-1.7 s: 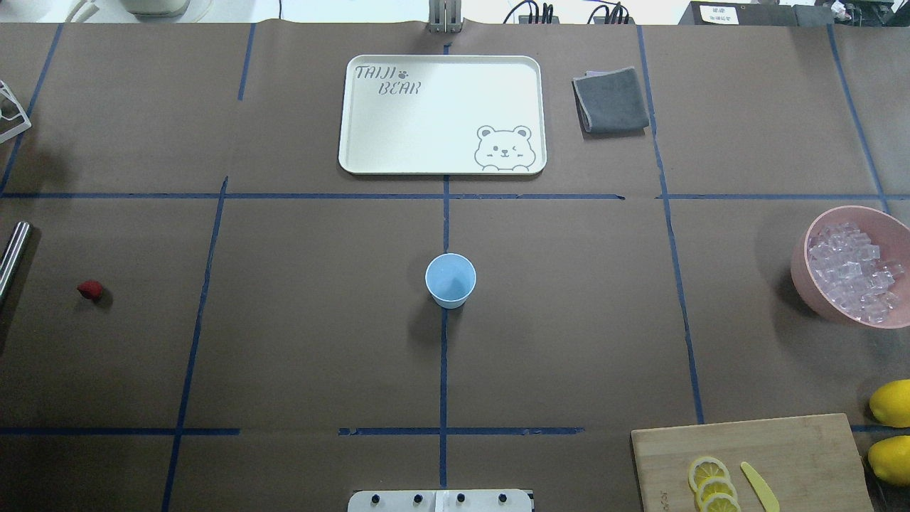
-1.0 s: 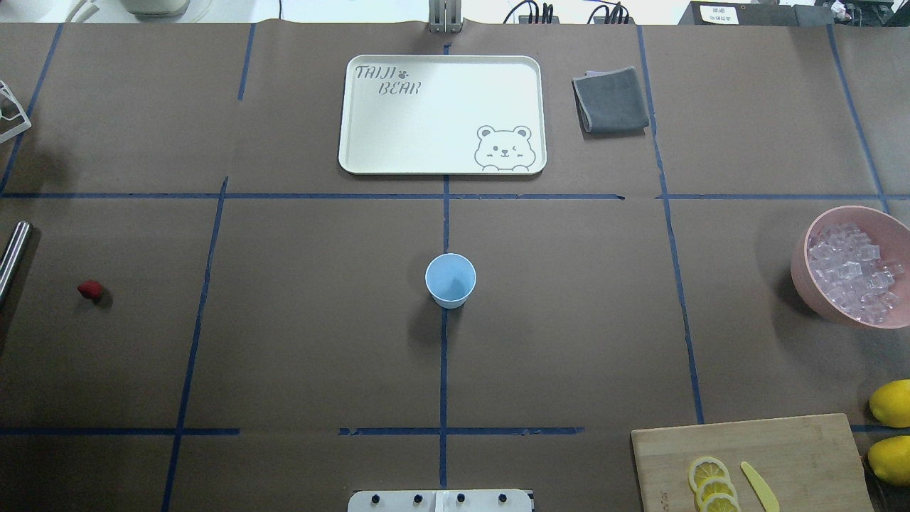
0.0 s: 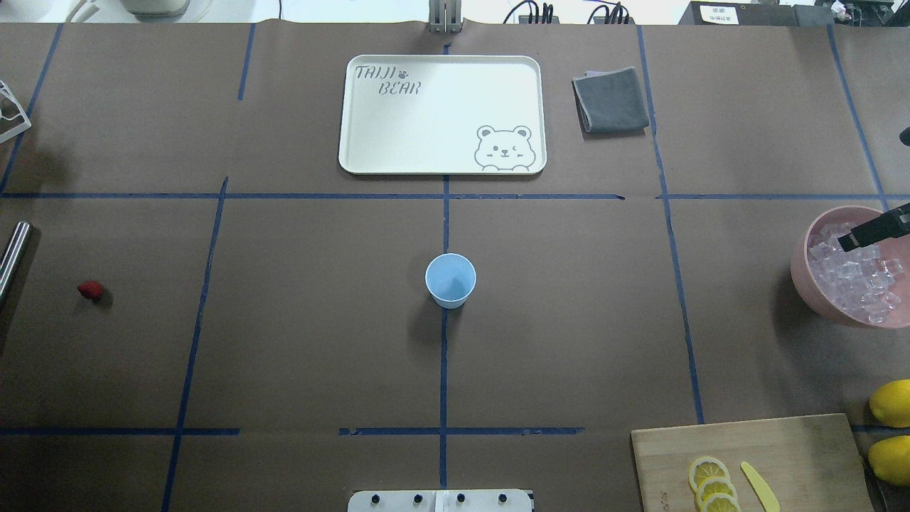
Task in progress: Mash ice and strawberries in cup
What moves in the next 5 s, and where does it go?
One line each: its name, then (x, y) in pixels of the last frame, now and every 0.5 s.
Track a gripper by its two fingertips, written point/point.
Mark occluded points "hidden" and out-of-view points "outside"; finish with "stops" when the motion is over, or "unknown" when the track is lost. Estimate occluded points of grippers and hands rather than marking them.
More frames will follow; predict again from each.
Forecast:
clear ice cube 1: (843, 277) (843, 277) (843, 277) (843, 277) (843, 277) (843, 277) (843, 277) (843, 273) (831, 240) (778, 216) (659, 204)
robot's right gripper: (845, 245)/(891, 228) (830, 267)/(874, 249) (843, 285)/(884, 268) (841, 288)/(880, 271) (834, 282)/(871, 266) (831, 281)/(866, 266) (831, 278)/(858, 266) (838, 273)/(852, 267) (834, 241)/(848, 235) (757, 198)/(773, 194) (647, 200)/(664, 196)

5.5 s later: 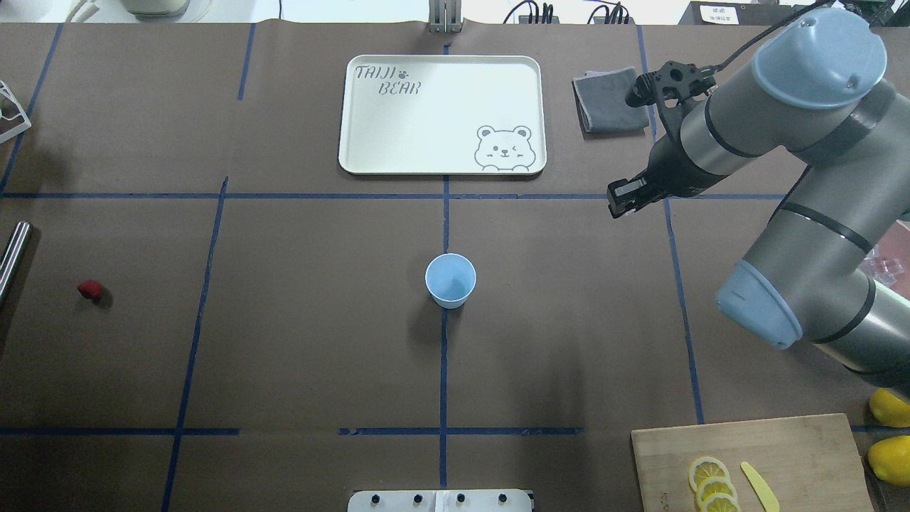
clear ice cube 1: (626, 213) (566, 233) hidden hidden hidden hidden hidden (448, 290) stops
robot's right gripper: (604, 213)/(620, 208) (559, 228)/(577, 224) (480, 260)/(499, 256) (430, 276)/(448, 272) (438, 276)/(456, 272) (431, 279)/(472, 271) (440, 254)/(498, 244) (536, 211)/(592, 193) (611, 192)/(666, 173) (715, 195)/(764, 179) (811, 231)/(861, 212)

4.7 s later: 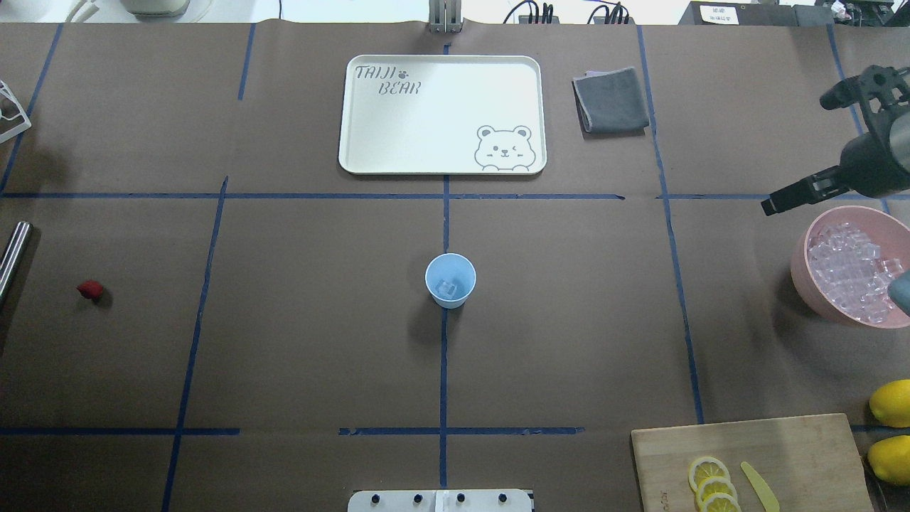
clear ice cube 2: (879, 286) (879, 286) (879, 286) (879, 286) (879, 286) (879, 286) (876, 276) (827, 235) (649, 220) (508, 242) hidden
robot's right gripper: (763, 207)/(812, 190) (840, 249)/(891, 229) (862, 269)/(909, 251) (866, 273)/(907, 258) (866, 277)/(901, 265) (866, 286)/(895, 276) (871, 277)/(885, 272) (814, 221)/(828, 217) (641, 213)/(656, 212) (492, 237)/(508, 237) (432, 250)/(448, 251)

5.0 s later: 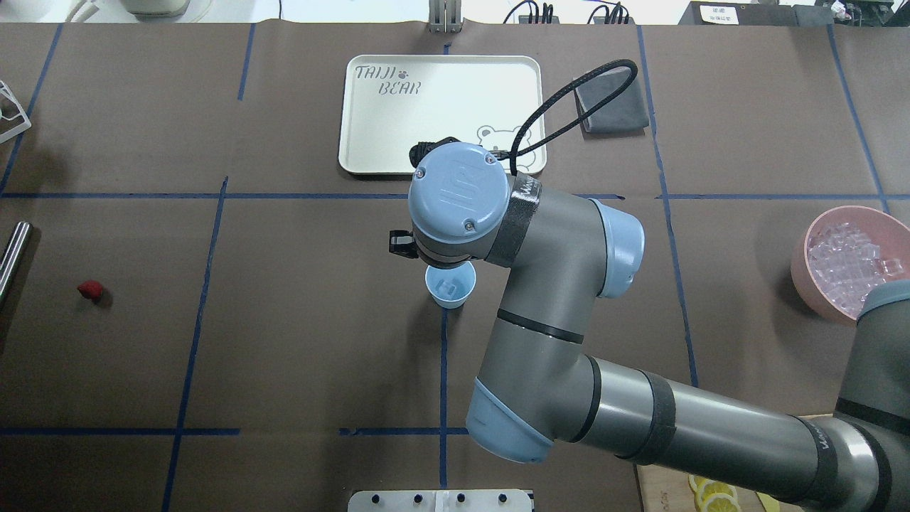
robot's right gripper: (432, 251)/(448, 252) (428, 257)/(465, 258) (451, 231)/(511, 232) (630, 189)/(689, 179) (790, 204)/(846, 184) (857, 248)/(905, 227) (863, 259)/(904, 241) (862, 257)/(895, 243) (856, 254)/(886, 242) (858, 254)/(876, 247) (850, 247)/(863, 241)

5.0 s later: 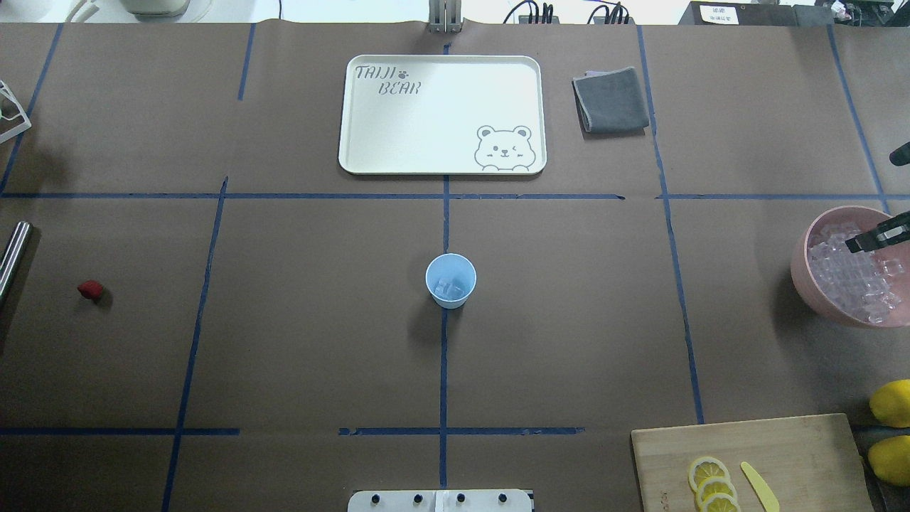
clear ice cube 3: (857, 250) (773, 213) (626, 227) hidden hidden hidden hidden (446, 284) stops
robot's right gripper: (849, 245)/(862, 239) (765, 205)/(779, 201) (626, 221)/(642, 218) (482, 249)/(500, 248) (440, 258)/(458, 257) (436, 271)/(465, 271) (425, 260)/(483, 259) (514, 180)/(572, 175) (679, 158)/(734, 142) (858, 201)/(909, 179) outside

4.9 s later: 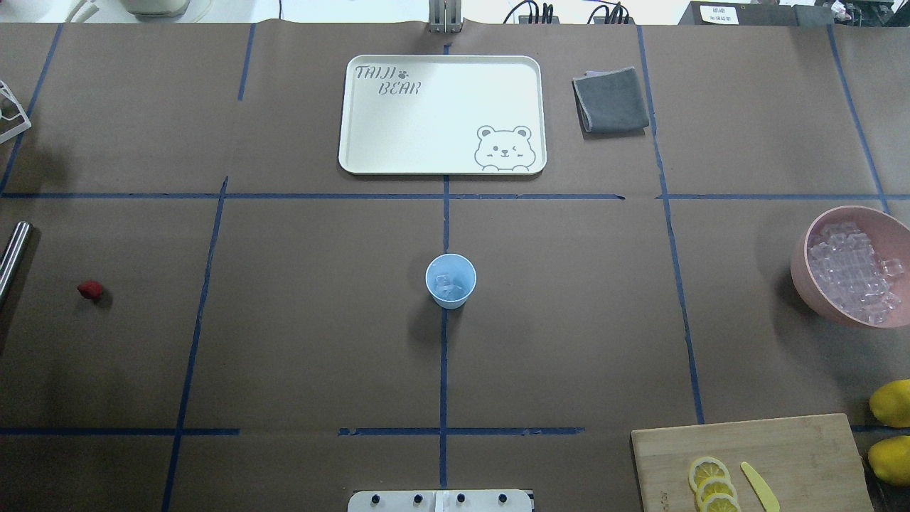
red strawberry: (91, 290) (91, 290) (91, 290) (91, 290) (91, 290) (91, 290) (91, 290) (128, 279) (224, 251) (310, 226) (407, 257)
robot's left gripper: outside outside outside (6, 257)/(59, 264) (43, 283)/(94, 288) (60, 286)/(109, 291) (80, 289)/(100, 291) (98, 277)/(115, 279) (168, 232)/(187, 233) (313, 230)/(334, 227) (427, 265)/(447, 260)

